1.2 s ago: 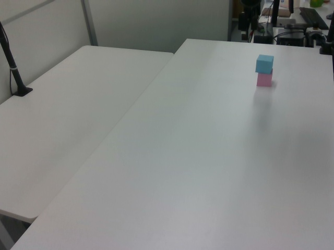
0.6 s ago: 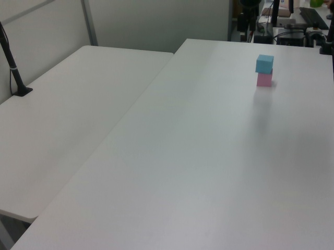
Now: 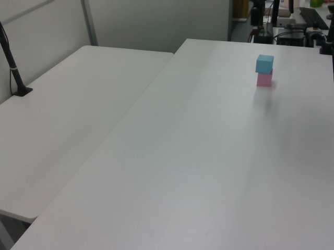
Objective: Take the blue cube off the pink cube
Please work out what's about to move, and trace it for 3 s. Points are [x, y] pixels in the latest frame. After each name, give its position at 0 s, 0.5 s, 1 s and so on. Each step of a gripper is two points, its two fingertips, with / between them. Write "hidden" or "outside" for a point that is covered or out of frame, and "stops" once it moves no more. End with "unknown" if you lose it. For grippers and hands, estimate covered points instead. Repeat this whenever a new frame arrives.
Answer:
blue cube: [265, 64] [265, 64] [265, 64] [261, 59] [241, 62] [221, 95] [220, 109]
gripper: [261, 27]/[257, 36] [270, 43]/[265, 52] [270, 56]/[266, 66] [269, 56]/[266, 63] [246, 56]/[243, 62] [223, 94]/[219, 104] [223, 80]/[217, 92]

